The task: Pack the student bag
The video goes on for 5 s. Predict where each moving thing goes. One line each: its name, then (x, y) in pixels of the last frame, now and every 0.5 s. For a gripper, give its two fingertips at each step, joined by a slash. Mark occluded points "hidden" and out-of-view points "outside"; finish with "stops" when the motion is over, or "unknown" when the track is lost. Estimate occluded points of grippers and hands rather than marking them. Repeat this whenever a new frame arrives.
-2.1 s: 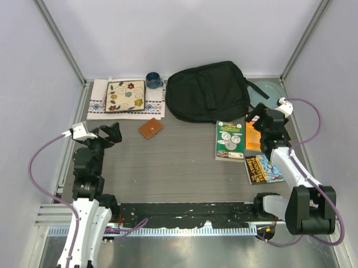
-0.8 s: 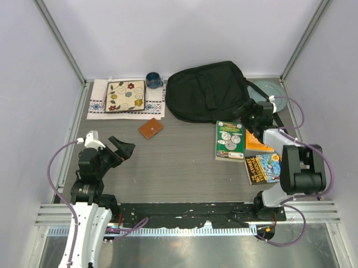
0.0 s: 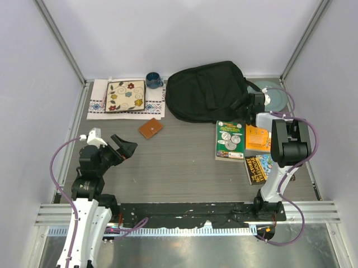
black backpack: (208, 92) (205, 89) (203, 101) (198, 123) (191, 139) (192, 138) (194, 136) (197, 127) (188, 117) (183, 114) (182, 114)
green coin book: (230, 141) (230, 141) (228, 145) (225, 152) (224, 158) stops
brown leather wallet: (150, 128) (150, 128) (148, 129) (144, 130) stops
robot's left gripper: (123, 151)/(136, 144) (123, 151)/(136, 143) (121, 149)/(135, 142) (126, 149)/(139, 143) (134, 149)/(147, 146) (141, 164)/(157, 159) (152, 157)/(158, 155) (161, 135)/(161, 135) (151, 123)/(151, 123) (150, 119)/(150, 119) (149, 120)/(149, 119)
robot's right gripper: (231, 107)/(242, 118) (234, 109)/(234, 109) (240, 87)/(240, 88) (232, 125)/(232, 125) (227, 145)/(237, 154) (227, 150)/(238, 159) (224, 154)/(234, 162) (223, 149)/(232, 156) (210, 151)/(221, 153) (196, 160)/(208, 160) (189, 150)/(202, 153)

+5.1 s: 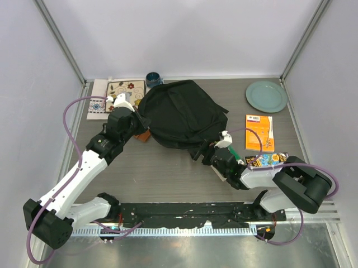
black backpack: (182, 114) (178, 112) (175, 111) (175, 112) (174, 114) (173, 118) (172, 125) (170, 129) (170, 133) (169, 135) (170, 137)
green coin book: (223, 158) (224, 157) (226, 156) (231, 155) (235, 155) stops
blue and black cartoon book: (270, 169) (271, 169) (272, 169) (274, 170) (278, 170) stops
robot's left gripper: (149, 120)/(149, 119) (149, 119)/(149, 119) (147, 118)/(147, 118) (146, 119)/(147, 119) (145, 122)/(145, 122) (142, 132)/(143, 132) (141, 144)/(142, 144) (131, 153)/(146, 145) (140, 157)/(156, 151) (165, 166)/(178, 163) (169, 163)/(180, 160)
robot's right gripper: (190, 149)/(203, 152) (201, 135)/(216, 142) (194, 139)/(207, 144) (191, 144)/(205, 149) (200, 139)/(214, 146) (195, 142)/(207, 149) (193, 139)/(202, 148) (192, 139)/(194, 140) (191, 149)/(195, 150) (191, 155)/(193, 156) (191, 159)/(194, 160)

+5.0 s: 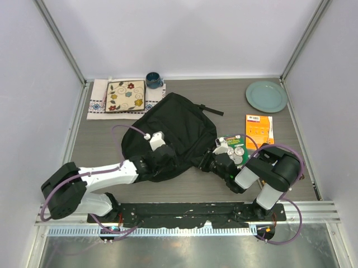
black backpack: (169, 137) (171, 138) (172, 138) (173, 139) (173, 138) (171, 138) (172, 138) (171, 138) (172, 137) (176, 136) (181, 135)
robot's left gripper: (169, 163)/(180, 160) (175, 163)/(183, 160) (183, 161)/(184, 161) (174, 167)/(175, 167) (159, 172)/(159, 172) (162, 167)/(162, 167) (163, 169)/(163, 169) (164, 172)/(164, 172) (165, 172)/(165, 172) (153, 171)/(153, 171) (157, 173)/(157, 173)
robot's right gripper: (191, 159)/(194, 159) (192, 159)/(195, 160) (194, 159)/(197, 159) (197, 158)/(200, 158) (197, 155)/(200, 155) (194, 149)/(210, 155) (189, 166)/(202, 175) (175, 163)/(185, 176) (174, 166)/(175, 166) (185, 157)/(185, 157) (193, 151)/(194, 151)

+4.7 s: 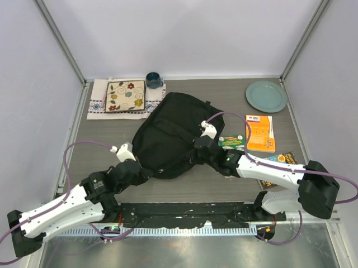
black backpack: (178, 135) (184, 134) (185, 134) (185, 135) (185, 135) (186, 135) (189, 134) (191, 134) (191, 137) (188, 139) (187, 140)
brown leather wallet: hidden hidden hidden hidden hidden (153, 143) (157, 145) (162, 147) hidden hidden hidden
robot's left gripper: (152, 172)/(152, 172) (165, 171)/(165, 171) (169, 170)/(169, 170) (169, 170)/(169, 170) (167, 170)/(168, 170) (151, 169)/(151, 168) (145, 171)/(145, 171) (157, 165)/(175, 162) (167, 161)/(186, 157) (154, 174)/(169, 168) (153, 175)/(164, 170)
robot's right gripper: (188, 154)/(189, 154) (199, 147)/(213, 148) (197, 165)/(207, 173) (181, 169)/(189, 177) (186, 166)/(186, 166) (190, 164)/(190, 164) (207, 163)/(208, 163) (205, 162)/(206, 162) (199, 170)/(199, 170) (194, 175)/(195, 175) (192, 177)/(192, 177)

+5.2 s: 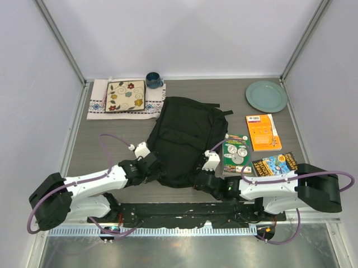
black backpack: (187, 141) (194, 141) (193, 141) (192, 141) (194, 136) (195, 134) (196, 136) (193, 137) stops
robot's left gripper: (154, 175)/(164, 170) (160, 171)/(162, 170) (160, 169)/(161, 168) (159, 169)/(159, 169) (151, 163)/(151, 163) (153, 159)/(172, 156) (165, 160)/(182, 158) (158, 170)/(174, 166) (163, 171)/(163, 171) (165, 172)/(165, 172) (163, 172)/(173, 168)
robot's right gripper: (191, 178)/(191, 178) (192, 178)/(192, 178) (193, 179)/(194, 179) (193, 178)/(193, 178) (202, 163)/(202, 163) (201, 170)/(201, 170) (199, 172)/(200, 172) (195, 176)/(196, 176) (193, 176)/(197, 176) (189, 173)/(200, 177) (185, 176)/(195, 182)

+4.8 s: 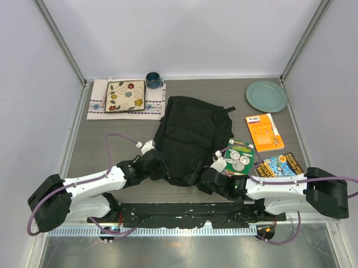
black backpack: (193, 140) (192, 139) (192, 139) (192, 140) (193, 141) (193, 140) (194, 140) (190, 141) (186, 143) (193, 138) (201, 133)
brown leather wallet: hidden hidden hidden hidden (161, 152) (162, 152) (163, 152) hidden hidden hidden (154, 149)
robot's left gripper: (166, 173)/(172, 171) (158, 172)/(170, 167) (161, 174)/(167, 171) (165, 173)/(165, 172) (156, 167)/(156, 167) (147, 150)/(147, 150) (152, 141)/(154, 140) (139, 142)/(156, 140) (130, 146)/(148, 142) (123, 145)/(141, 140) (133, 152)/(150, 145)
robot's right gripper: (184, 178)/(197, 184) (188, 178)/(191, 180) (188, 178)/(189, 179) (192, 178)/(193, 179) (194, 179)/(195, 180) (194, 177)/(195, 178) (195, 178)/(197, 178) (200, 175)/(201, 175) (177, 180)/(178, 179) (177, 154)/(179, 154) (202, 162)/(203, 162)

